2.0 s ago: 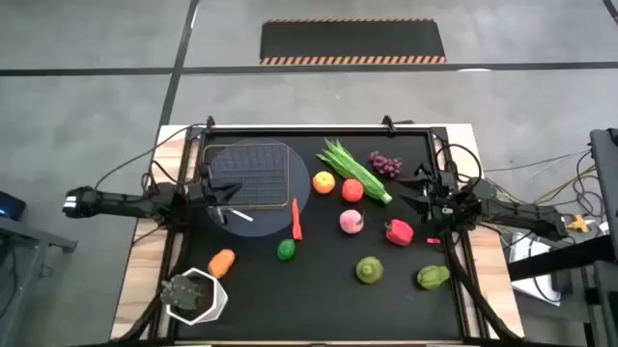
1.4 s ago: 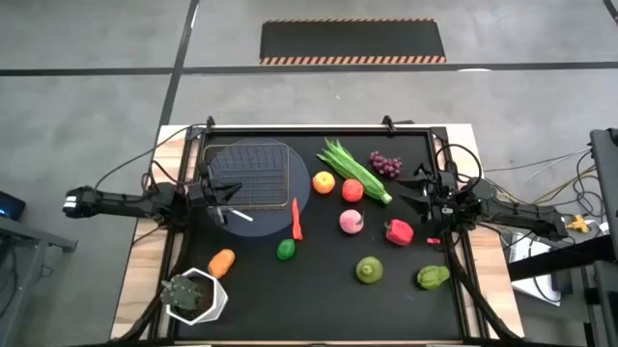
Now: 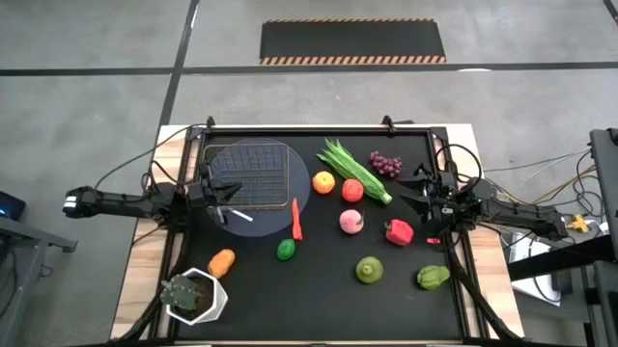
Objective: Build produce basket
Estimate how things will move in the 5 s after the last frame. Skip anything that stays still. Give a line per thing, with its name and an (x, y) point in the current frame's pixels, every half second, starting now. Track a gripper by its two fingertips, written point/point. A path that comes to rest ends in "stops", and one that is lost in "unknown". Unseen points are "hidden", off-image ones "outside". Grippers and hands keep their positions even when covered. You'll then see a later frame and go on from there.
left gripper: (241, 185)/(241, 187) (241, 185)/(241, 187) (241, 185)/(241, 187) (215, 173)/(217, 174) (216, 171)/(218, 173) (224, 156)/(227, 158) (249, 184)/(250, 186) (248, 239)/(241, 242) (247, 274)/(228, 269) (236, 273)/(212, 258) (234, 271)/(211, 257)
right gripper: (397, 181)/(399, 196) (397, 181)/(399, 196) (398, 179)/(399, 196) (403, 175)/(404, 193) (405, 166)/(404, 180) (425, 152)/(419, 168) (425, 152)/(419, 168) (422, 153)/(416, 169) stops

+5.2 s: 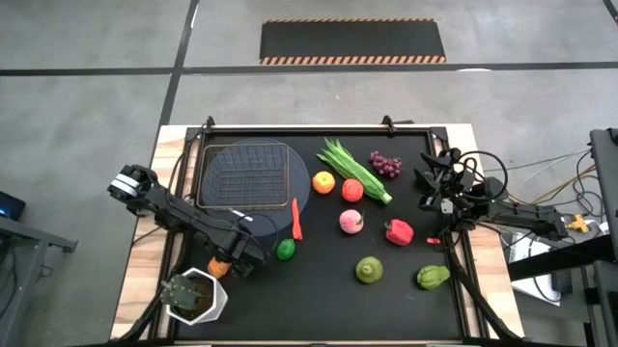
orange sweet potato: (221, 263) (222, 264) (237, 265) (254, 253) (243, 223) (233, 193) (227, 175) stops
left gripper: (234, 271)/(210, 256) (233, 269)/(213, 257) (247, 268)/(230, 259) (262, 255)/(248, 251) (249, 222)/(241, 225) (237, 188)/(233, 200) (230, 167)/(230, 184) (231, 166)/(231, 183) (232, 163)/(232, 184) (235, 160)/(237, 186) (290, 148)/(295, 172)

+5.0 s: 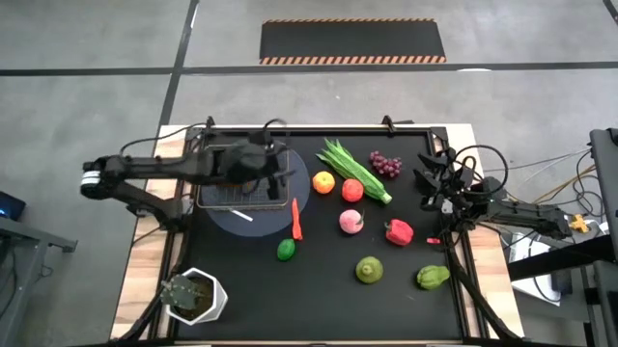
round orange fruit: (323, 182) (323, 182) (323, 182) (323, 182) (323, 182) (323, 182) (322, 182) (303, 171) (279, 157) (264, 166) (258, 173)
left gripper: (290, 148)/(295, 172) (281, 149)/(289, 172) (272, 147)/(282, 170) (272, 148)/(282, 170) (268, 148)/(278, 170) (265, 148)/(275, 171) (262, 148)/(271, 171) (256, 144)/(266, 165) (249, 139)/(261, 159) (249, 139)/(261, 160) (244, 138)/(256, 160)
right gripper: (417, 154)/(413, 170) (411, 145)/(406, 159) (368, 152)/(363, 168) (339, 158)/(334, 172) (325, 167)/(321, 183) (323, 171)/(320, 186) (323, 173)/(320, 185) (304, 161)/(301, 177) (282, 146)/(278, 168) (266, 156)/(263, 175) (260, 162)/(259, 182)

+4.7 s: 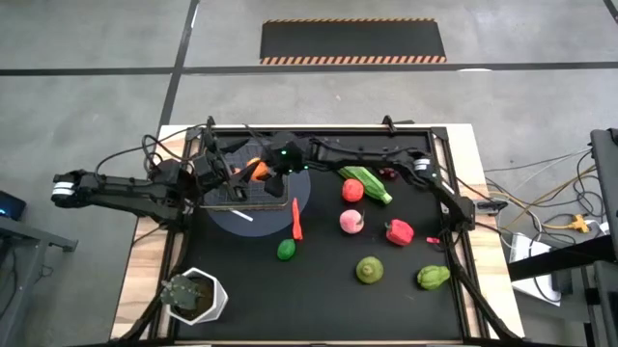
round orange fruit: (258, 170) (259, 175) (260, 183) (261, 196) (261, 196) (261, 197) (261, 197) (261, 197) (261, 198) (259, 199) (253, 198)
left gripper: (249, 139)/(261, 160) (241, 138)/(252, 160) (237, 138)/(248, 160) (238, 139)/(248, 161) (263, 153)/(269, 168) (280, 173)/(280, 182) (267, 197)/(258, 206) (267, 199)/(258, 207) (267, 200)/(258, 207) (262, 200)/(253, 206) (254, 199)/(245, 205)
right gripper: (260, 160)/(257, 178) (261, 164)/(260, 184) (261, 163)/(260, 184) (261, 159)/(259, 180) (304, 178)/(304, 198) (340, 195)/(340, 214) (346, 197)/(345, 217) stops

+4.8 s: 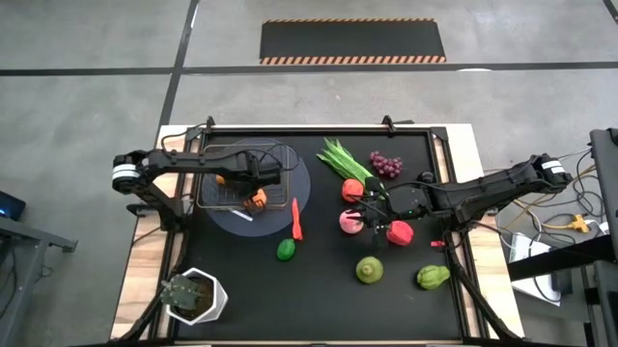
green leafy vegetable: (353, 171) (353, 171) (353, 171) (353, 171) (353, 171) (353, 171) (353, 171) (353, 170) (352, 166) (349, 160) (344, 163)
left gripper: (255, 199)/(246, 205) (253, 199)/(244, 205) (264, 191)/(257, 196) (294, 170)/(292, 174) (300, 163)/(300, 165) (290, 160)/(290, 163) (280, 156)/(280, 158) (276, 154)/(276, 156) (276, 155)/(276, 157) (277, 156)/(277, 159) (285, 164)/(285, 167)
right gripper: (348, 197)/(346, 217) (348, 197)/(346, 217) (348, 193)/(346, 213) (351, 184)/(347, 202) (353, 177)/(346, 194) (355, 170)/(346, 186) (358, 163)/(346, 178) (357, 161)/(347, 173) (354, 160)/(347, 168) (351, 156)/(345, 163) (345, 164)/(342, 169)

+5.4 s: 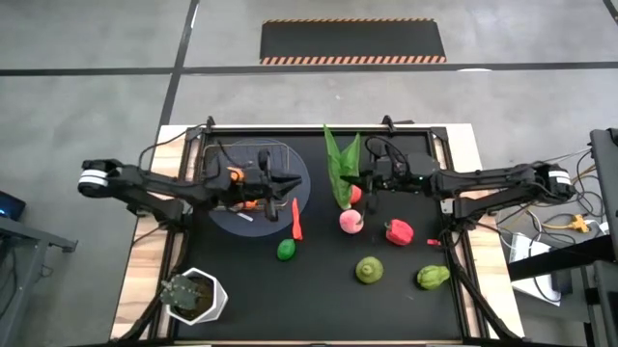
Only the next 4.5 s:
green leafy vegetable: (342, 170) (341, 170) (342, 169) (342, 167) (323, 154) (286, 133) stops
left gripper: (301, 176)/(301, 181) (327, 176)/(323, 200) (333, 176)/(330, 193) (338, 175)/(337, 185) (321, 163)/(322, 168) (283, 146)/(286, 150) (279, 147)/(283, 151) (284, 151)/(288, 155) stops
right gripper: (342, 174)/(340, 178) (341, 174)/(339, 178) (346, 167)/(342, 178) (352, 160)/(346, 177) (362, 154)/(354, 174) (369, 155)/(363, 174) (365, 161)/(361, 180) (361, 164)/(357, 183) stops

